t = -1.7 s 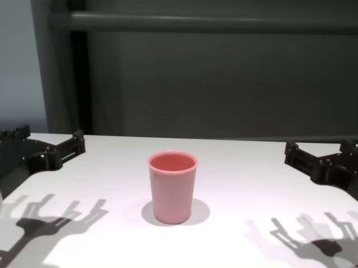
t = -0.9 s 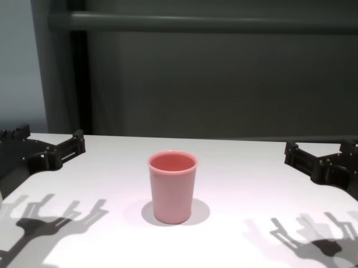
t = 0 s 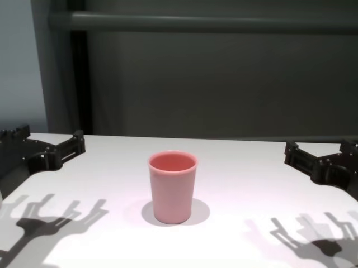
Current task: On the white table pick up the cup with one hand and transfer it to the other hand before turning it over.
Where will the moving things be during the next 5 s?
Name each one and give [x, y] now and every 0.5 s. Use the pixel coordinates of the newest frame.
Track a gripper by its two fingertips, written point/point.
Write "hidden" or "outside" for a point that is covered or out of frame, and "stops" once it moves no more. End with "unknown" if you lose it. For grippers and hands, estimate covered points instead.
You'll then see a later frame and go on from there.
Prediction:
robot's left gripper: [26, 129]/[76, 134] [26, 129]/[76, 134] [26, 129]/[76, 134] [26, 129]/[76, 134] [26, 129]/[76, 134] [34, 126]/[82, 133] [55, 112]/[98, 130] [81, 88]/[115, 122] [117, 88]/[131, 138] [146, 113]/[141, 168] [166, 136]/[151, 189]

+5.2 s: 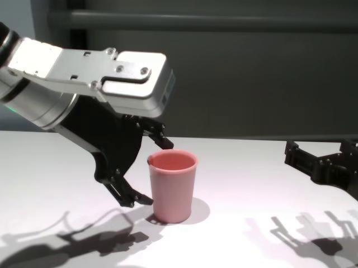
pink plastic cup: [172, 186] [172, 186] [172, 186] [172, 186] [172, 186] [176, 176] [179, 165] [187, 145] [204, 106] [224, 74] [239, 49]
robot's left gripper: [171, 145]/[153, 197] [177, 160]/[154, 208] [181, 167]/[156, 213] [183, 175]/[162, 213] [178, 184]/[165, 208] [171, 188]/[166, 198] [175, 182]/[173, 186] [190, 160]/[190, 164] [213, 115]/[214, 119] [233, 79]/[235, 82] [250, 50]/[253, 52]

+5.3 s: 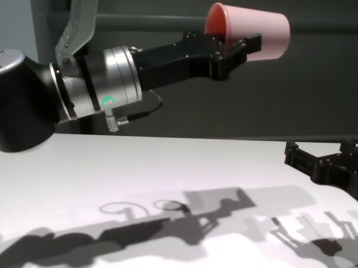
pink plastic cup: [247, 32] [265, 25] [279, 22] stops
robot's left gripper: [259, 35]/[262, 37] [278, 23]/[281, 24] [291, 18]/[294, 19] stops
robot's right gripper: [291, 140]/[344, 139] [291, 140]/[344, 139] [291, 140]/[344, 139] [291, 140]/[344, 139] [291, 140]/[344, 139] [291, 138]/[344, 138] [303, 118]/[355, 123] [327, 79]/outside [350, 44]/outside outside outside/[342, 43]

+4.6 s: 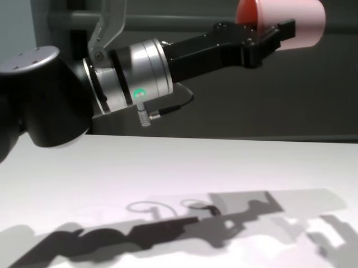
robot's right gripper: outside outside/[339, 43] outside/[325, 54] outside/[314, 48] outside/[306, 41] outside/[295, 40] outside/[292, 39] outside/[294, 39] outside/[294, 39] outside/[293, 38] outside/[290, 40]

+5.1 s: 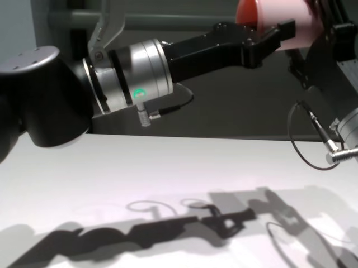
robot's left gripper: [292, 19]/[295, 20] [292, 19]/[294, 20] [292, 19]/[294, 20] [292, 19]/[294, 20] [292, 19]/[294, 20] [292, 19]/[295, 20] [292, 17]/[301, 20] [289, 13]/[311, 21] [276, 15]/[309, 28] [250, 25]/[284, 40] [213, 40]/[246, 55]

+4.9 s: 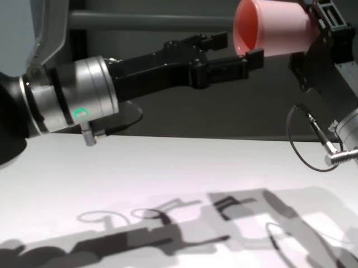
pink plastic cup: [276, 28] [276, 28] [276, 28] [276, 28] [276, 28] [276, 30] [272, 36] [268, 43] [244, 72] [216, 120] [210, 159]
robot's left gripper: [221, 37]/[254, 52] [169, 51]/[204, 63] [108, 68]/[149, 76] [70, 93]/[115, 97] [50, 113]/[97, 113] [40, 123]/[87, 119] [41, 122]/[87, 118] stops
robot's right gripper: outside/[289, 36] outside/[289, 36] outside/[289, 36] outside/[289, 36] outside/[289, 36] outside/[289, 36] outside/[289, 35] [287, 1]/[286, 37] [242, 35]/[261, 53] [200, 92]/[226, 90] [187, 137]/[212, 123]

